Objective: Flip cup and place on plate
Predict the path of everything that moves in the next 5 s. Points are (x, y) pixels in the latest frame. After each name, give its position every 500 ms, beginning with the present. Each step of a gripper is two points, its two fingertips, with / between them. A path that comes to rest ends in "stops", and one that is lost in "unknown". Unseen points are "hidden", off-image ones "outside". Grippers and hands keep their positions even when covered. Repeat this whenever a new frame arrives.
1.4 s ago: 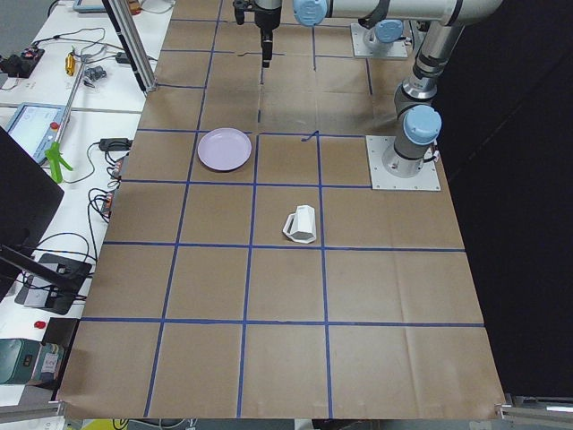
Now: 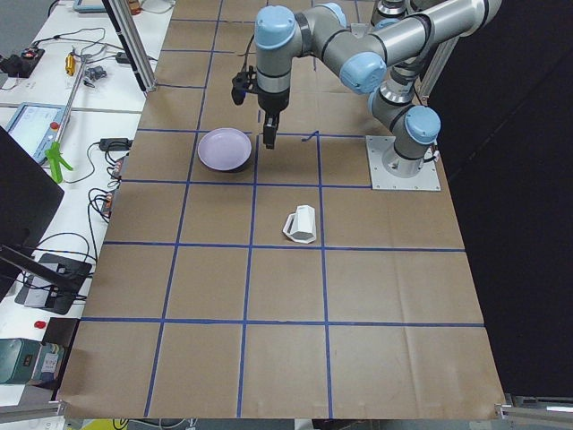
white faceted cup: (301, 224) (301, 224) (301, 224) (301, 224) (301, 224) (301, 224) (300, 221) (299, 216) (282, 188) (264, 157) (245, 130)
black robot gripper: (270, 149)/(269, 144) (302, 221)/(304, 217) (308, 246)/(311, 241) (312, 260)/(314, 254) (309, 248)/(311, 239) (307, 236)/(308, 225) (305, 227)/(305, 217) (304, 220)/(304, 215) (285, 193)/(285, 189) (264, 163)/(264, 159) (244, 136)/(244, 132)

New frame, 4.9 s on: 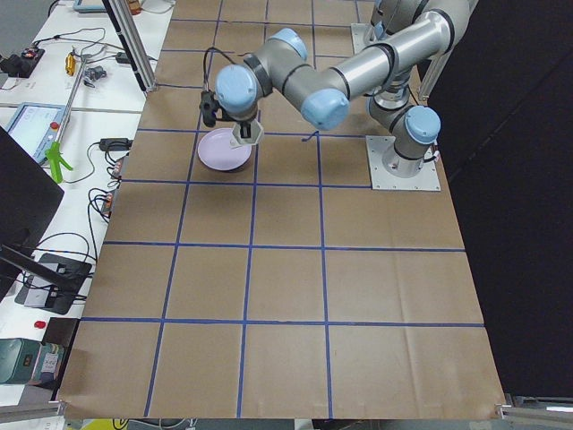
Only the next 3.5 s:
white faceted cup: (248, 131) (233, 126) (217, 121) (218, 131) (219, 142) stops
black robot gripper: (246, 138)/(246, 134) (233, 124)/(233, 120) (221, 110)/(221, 106) (222, 121)/(221, 117) (223, 133)/(222, 129) (221, 124)/(220, 118) (235, 99)/(235, 91) (256, 72)/(255, 64)

